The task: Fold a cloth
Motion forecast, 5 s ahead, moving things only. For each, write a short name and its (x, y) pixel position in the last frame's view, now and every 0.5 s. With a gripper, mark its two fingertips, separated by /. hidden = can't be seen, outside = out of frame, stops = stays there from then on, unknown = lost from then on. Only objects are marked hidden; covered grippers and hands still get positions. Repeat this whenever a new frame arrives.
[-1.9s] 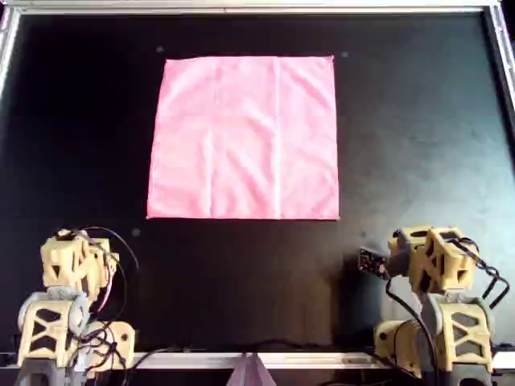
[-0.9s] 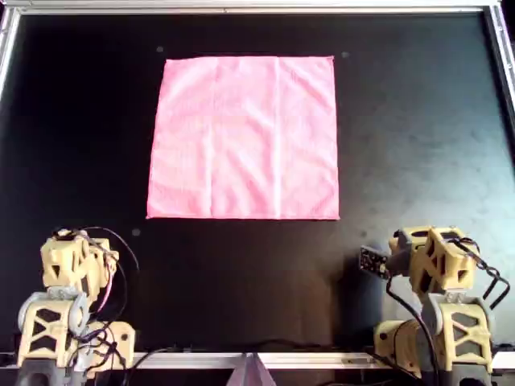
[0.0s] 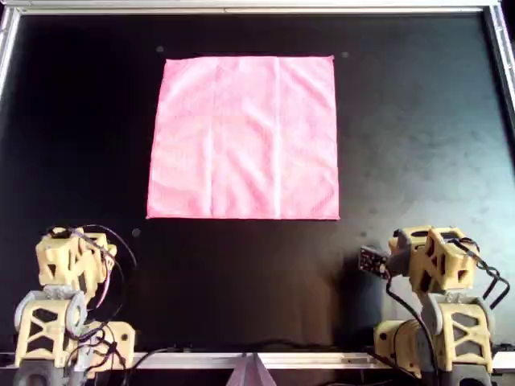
left gripper: (95, 244)/(100, 246) (95, 243)/(100, 244) (112, 212)/(117, 211) (130, 213)/(139, 222) (141, 208)/(155, 224) (146, 200)/(160, 220) (150, 197)/(162, 217) (154, 193)/(164, 214) (158, 201)/(163, 212) (160, 205)/(163, 210) (163, 186)/(166, 189)
right gripper: (398, 235)/(403, 232) (399, 216)/(405, 214) (375, 211)/(382, 207) (351, 220)/(362, 210) (338, 223)/(352, 209) (332, 216)/(347, 202) (326, 208)/(342, 195) (319, 199)/(336, 189) (321, 199)/(332, 192) (322, 198)/(328, 194) (323, 184)/(327, 180)

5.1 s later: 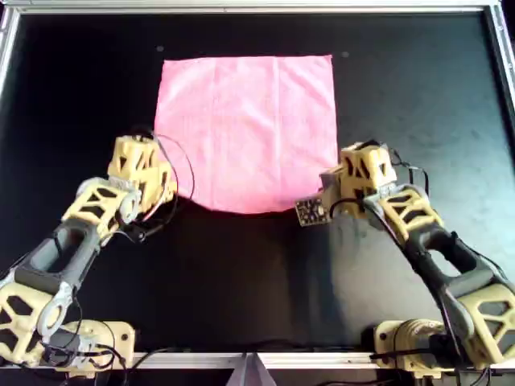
pink cloth: (245, 131) (246, 111) (246, 102) (246, 100) stops
left gripper: (163, 179)/(167, 183) (167, 130)/(171, 133) (167, 90)/(171, 92) (167, 82)/(171, 84) (167, 74)/(171, 76) (165, 70)/(171, 72) (158, 72)/(168, 76) (131, 69)/(146, 76) (84, 87)/(101, 97) (70, 141)/(84, 154) (109, 160)/(120, 158)
right gripper: (323, 179)/(327, 176) (326, 123)/(330, 120) (311, 83)/(315, 80) (312, 79)/(316, 76) (314, 76)/(318, 73) (316, 73)/(323, 69) (320, 71)/(331, 64) (341, 68)/(353, 55) (392, 88)/(406, 79) (472, 179)/(486, 171) (407, 156)/(417, 152)

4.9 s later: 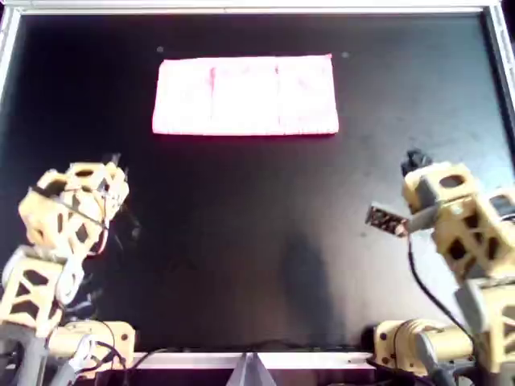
left gripper: (108, 156)/(119, 154) (115, 174)/(123, 173) (122, 193)/(128, 192) (126, 195)/(133, 197) (131, 187)/(140, 192) (143, 154)/(155, 164) (150, 135)/(163, 148) (154, 125)/(166, 139) (157, 120)/(167, 133) (160, 122)/(167, 131) (162, 124)/(167, 129)
right gripper: (407, 153)/(418, 150) (404, 167)/(413, 164) (401, 181)/(408, 178) (388, 188)/(395, 185) (370, 186)/(379, 182) (341, 158)/(352, 150) (326, 139)/(340, 130) (322, 128)/(336, 120) (319, 121)/(331, 114) (317, 122)/(326, 117) (315, 123)/(321, 119)

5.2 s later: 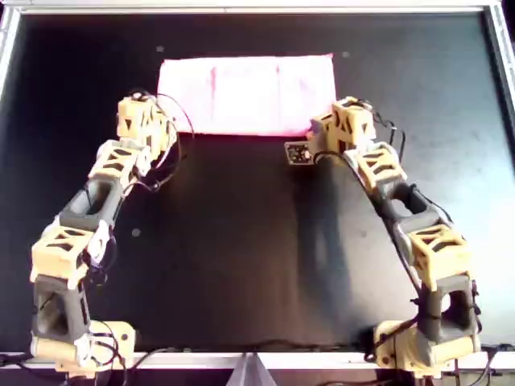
pink cloth: (246, 96) (247, 98) (245, 115) (253, 146) (255, 168) (252, 176) stops
left gripper: (163, 125)/(167, 128) (164, 128)/(167, 131) (162, 146)/(166, 149) (166, 177)/(169, 180) (164, 203)/(168, 206) (155, 210)/(162, 216) (147, 201)/(159, 212) (126, 193)/(134, 193) (120, 195)/(128, 194) (115, 196)/(122, 195) (113, 197)/(119, 195)
right gripper: (315, 123)/(319, 120) (316, 125)/(320, 122) (318, 141)/(322, 137) (328, 172)/(332, 169) (328, 197)/(332, 194) (322, 207)/(328, 202) (323, 208)/(335, 199) (384, 185)/(392, 183) (374, 192)/(383, 189) (364, 200)/(374, 196) (355, 202)/(366, 197)

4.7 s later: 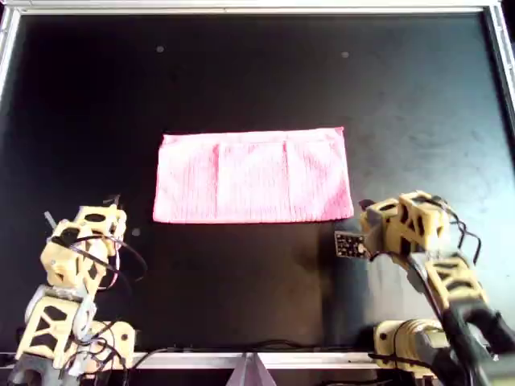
pink cloth: (253, 177) (253, 177) (253, 177) (253, 177) (251, 174) (248, 172) (227, 171) (206, 172) (198, 179) stops
right gripper: (360, 203)/(370, 199) (351, 201)/(363, 195) (343, 199)/(355, 192) (335, 198)/(348, 188) (334, 193)/(342, 187) (329, 185)/(333, 181) (262, 169)/(266, 165) (192, 168)/(196, 164) (165, 207)/(169, 203) (165, 207)/(169, 202) (169, 193)/(176, 183)

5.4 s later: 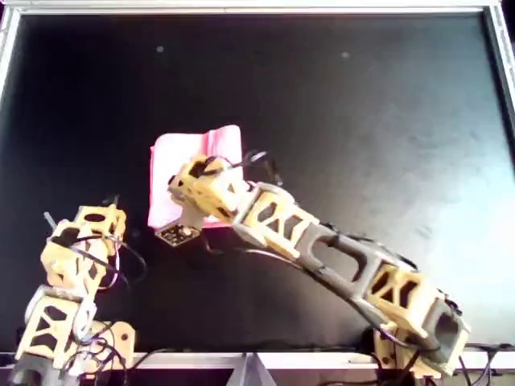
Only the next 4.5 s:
left gripper: (113, 197)/(118, 195) (113, 197)/(118, 195) (111, 195)/(117, 194) (105, 199)/(110, 198) (96, 221)/(101, 221) (97, 241)/(102, 242) (97, 253)/(102, 255) stops
right gripper: (168, 187)/(175, 175) (257, 170)/(264, 156) (414, 172)/(425, 168) (422, 193)/(431, 192) (411, 214)/(418, 212) (409, 228)/(414, 225) (406, 237)/(411, 234) stops

